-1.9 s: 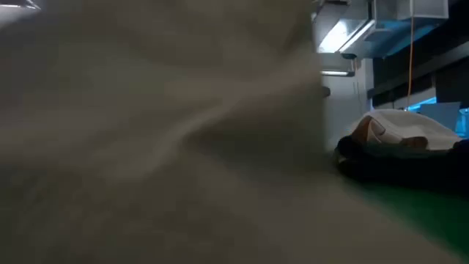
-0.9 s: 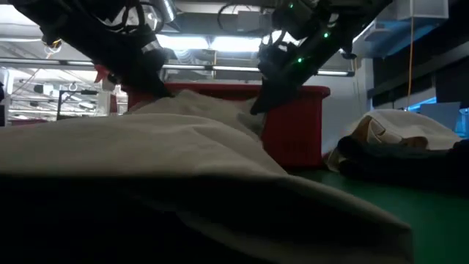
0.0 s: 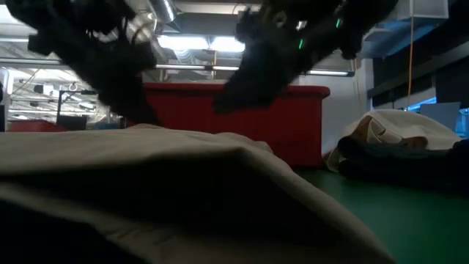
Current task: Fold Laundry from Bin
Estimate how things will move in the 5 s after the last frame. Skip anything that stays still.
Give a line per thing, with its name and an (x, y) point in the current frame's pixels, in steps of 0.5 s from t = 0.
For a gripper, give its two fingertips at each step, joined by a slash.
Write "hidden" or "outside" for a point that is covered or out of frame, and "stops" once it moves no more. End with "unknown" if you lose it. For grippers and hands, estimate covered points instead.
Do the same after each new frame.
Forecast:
beige shorts: (169, 189) (202, 180) (216, 183) (216, 183) (216, 183) (192, 177) (130, 164) (99, 154) (99, 153) (99, 156) (103, 162)
left gripper: (159, 124)/(143, 125) (132, 158)/(120, 158) (163, 121)/(152, 124) (152, 148)/(127, 147) (152, 157)/(124, 155) (154, 125)/(135, 125) (140, 116)/(131, 116) (115, 128)/(110, 128) (108, 122)/(103, 121) (107, 117)/(102, 117) (108, 149)/(102, 148)
right gripper: (213, 105)/(218, 112) (247, 148)/(256, 157) (255, 105)/(259, 108) (248, 104)/(251, 107) (245, 103)/(248, 107) (245, 103)/(248, 107) (245, 103)/(248, 107) (244, 103)/(248, 107) (243, 103)/(247, 107) (236, 104)/(240, 108) (209, 104)/(214, 112)

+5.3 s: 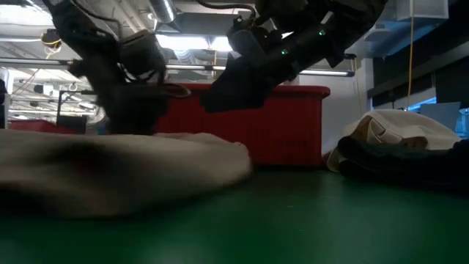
beige shorts: (110, 169) (205, 174) (224, 175) (221, 165) (215, 164) (211, 165) (215, 166) (224, 169) (231, 172) stops
left gripper: (137, 153)/(130, 153) (171, 121)/(163, 118) (120, 146)/(101, 147) (96, 159)/(84, 159) (110, 153)/(84, 150) (122, 136)/(98, 133) (128, 120)/(120, 126) (141, 124)/(124, 143) (152, 131)/(129, 157) (155, 153)/(139, 161) (158, 153)/(144, 160)
right gripper: (200, 103)/(207, 111) (212, 117)/(216, 126) (223, 139)/(230, 145) (225, 154)/(234, 158) (212, 150)/(219, 155) (203, 146)/(209, 152) (204, 147)/(210, 153) (203, 147)/(210, 153) (203, 147)/(210, 154) (201, 145)/(210, 153) (211, 102)/(218, 111)

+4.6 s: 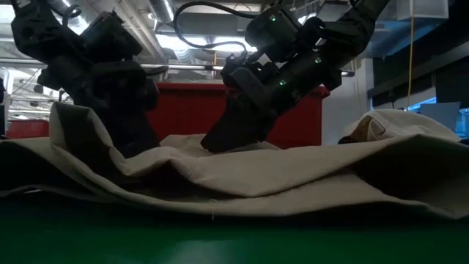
beige shorts: (234, 174) (234, 174) (209, 171) (146, 168) (107, 160) (108, 158) (108, 160) (110, 168) stops
left gripper: (155, 158)/(141, 161) (158, 152)/(144, 160) (160, 103)/(138, 114) (132, 121)/(117, 130) (109, 142)/(97, 145) (104, 145)/(93, 146) (117, 121)/(109, 124) (86, 110)/(79, 112) (71, 90)/(57, 109) (62, 67)/(40, 107) (50, 64)/(22, 111)
right gripper: (201, 144)/(210, 153) (214, 91)/(220, 101) (229, 84)/(234, 97) (229, 88)/(234, 99) (228, 92)/(232, 101) (222, 92)/(226, 101) (199, 136)/(204, 141) (233, 165)/(238, 170) (232, 163)/(240, 169) (219, 154)/(229, 163) (214, 153)/(226, 164)

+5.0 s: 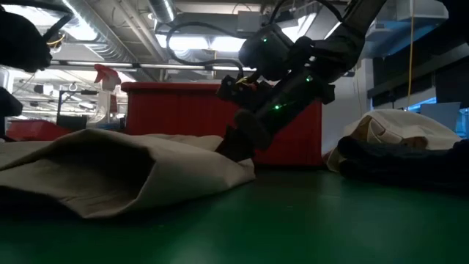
beige shorts: (112, 170) (112, 170) (103, 169) (96, 159) (94, 154) (104, 162) stops
left gripper: (50, 64)/(22, 111) (45, 60)/(29, 111) (41, 69)/(22, 111) outside outside (78, 50)/(64, 73) (116, 112)/(110, 112) (119, 139)/(107, 139) (167, 90)/(159, 90) (163, 90)/(154, 91) (169, 90)/(161, 92)
right gripper: (214, 153)/(226, 164) (215, 153)/(226, 164) (215, 156)/(229, 166) (215, 156)/(230, 166) (213, 146)/(226, 156) (199, 96)/(206, 109) (204, 111)/(209, 122) (226, 119)/(232, 128) (245, 101)/(252, 107) (237, 84)/(245, 91) (232, 78)/(239, 86)

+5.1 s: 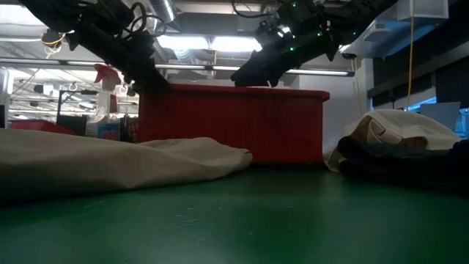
beige shorts: (104, 163) (104, 163) (104, 163) (137, 167) (178, 172) (219, 176) (227, 177) (228, 178) (229, 176) (160, 166) (103, 159)
left gripper: (171, 90)/(163, 92) (159, 109)/(152, 110) (147, 127)/(141, 128) (155, 123)/(148, 129) (167, 115)/(160, 126) (179, 106)/(171, 122) (162, 141)/(131, 155) (170, 153)/(136, 161) (159, 147)/(143, 148) (150, 110)/(138, 110) (111, 126)/(105, 126)
right gripper: (231, 78)/(237, 86) (211, 94)/(219, 102) (192, 110)/(201, 119) (213, 115)/(222, 124) (244, 119)/(252, 125) (276, 122)/(283, 127) (302, 137)/(317, 141) (307, 143)/(322, 147) (303, 145)/(317, 149) (295, 145)/(307, 149) (287, 144)/(300, 148)

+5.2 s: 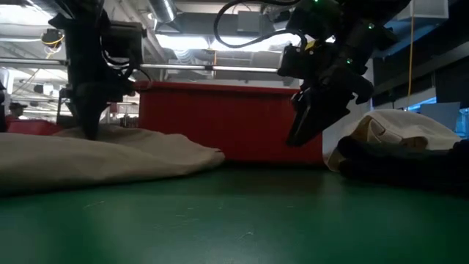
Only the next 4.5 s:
beige shorts: (94, 158) (97, 160) (101, 163) (109, 166) (133, 165) (150, 163) (154, 162) (154, 162) (158, 163) (159, 163)
left gripper: (95, 141)/(89, 140) (111, 137)/(96, 144) (128, 133)/(102, 149) (108, 132)/(90, 140) (83, 143)/(67, 143) (103, 126)/(89, 127) (141, 101)/(134, 103) (165, 135)/(154, 140) (165, 156)/(150, 159) (161, 160)/(150, 163)
right gripper: (286, 143)/(298, 147) (257, 127)/(266, 133) (228, 111)/(234, 119) (217, 136)/(226, 142) (246, 161)/(260, 165) (276, 134)/(289, 138) (291, 102)/(299, 107) (287, 136)/(302, 144) (283, 154)/(300, 158) (284, 155)/(299, 158)

